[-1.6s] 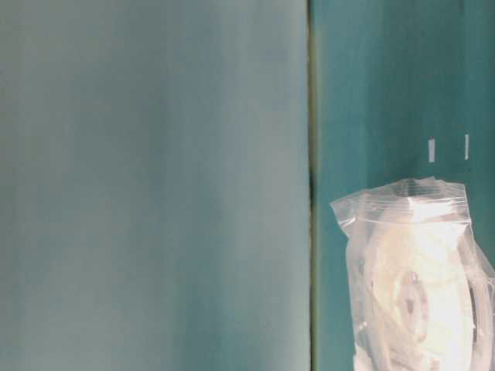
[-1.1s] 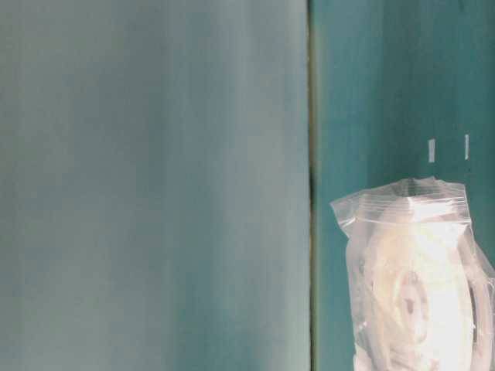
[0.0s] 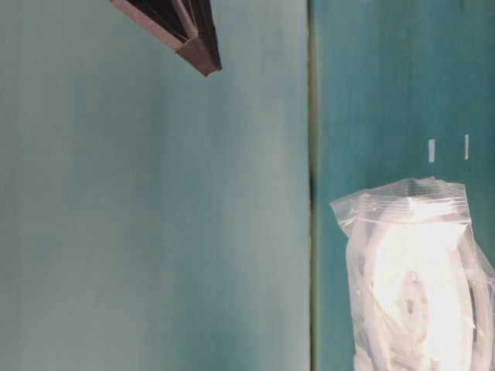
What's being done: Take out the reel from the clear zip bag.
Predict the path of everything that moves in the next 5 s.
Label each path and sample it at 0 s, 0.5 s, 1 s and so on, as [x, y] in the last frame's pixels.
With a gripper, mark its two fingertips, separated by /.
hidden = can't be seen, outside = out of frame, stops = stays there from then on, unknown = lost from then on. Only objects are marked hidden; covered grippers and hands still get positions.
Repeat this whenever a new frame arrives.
black robot gripper: [208, 76]/[220, 69] [214, 72]/[227, 65] [218, 70]/[231, 63] [218, 70]/[232, 63] [225, 67]/[238, 58] [259, 87]/[275, 73] [309, 125]/[327, 101] [358, 162]/[380, 129] [382, 190]/[406, 153] [388, 211]/[415, 175] [386, 227]/[416, 191]

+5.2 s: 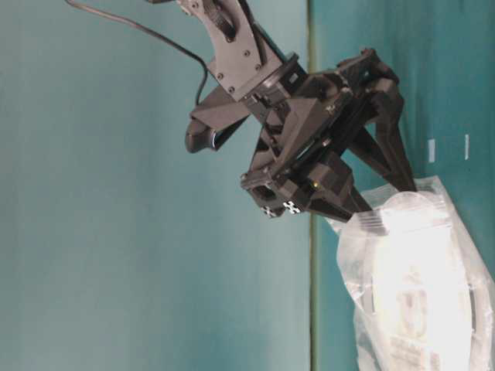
white component reel: [415, 301] [415, 303] [415, 305] [415, 305] [418, 308] [419, 308] [419, 277] [421, 234] [422, 192] [424, 150] [425, 106]
clear zip bag: [416, 288] [416, 289] [415, 290] [416, 290] [418, 289] [420, 288] [422, 284] [426, 285] [429, 286] stops
black robot gripper: [385, 233]/[416, 197] [385, 241]/[415, 204] [384, 247]/[415, 209] [389, 247]/[418, 210] [407, 230]/[418, 215] [412, 223]/[419, 212] [412, 192]/[418, 181] [414, 149]/[420, 138] [417, 105]/[422, 95] [418, 63]/[423, 52] outside

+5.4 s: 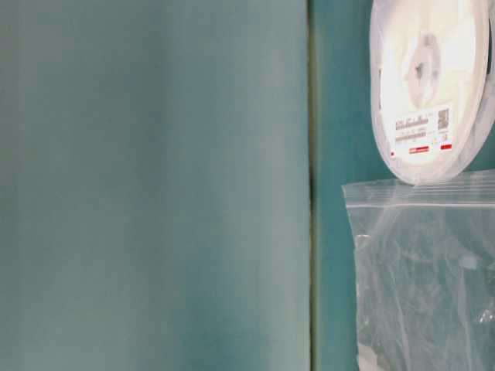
white component reel: [425, 71] [424, 47] [425, 32] [425, 31] stops

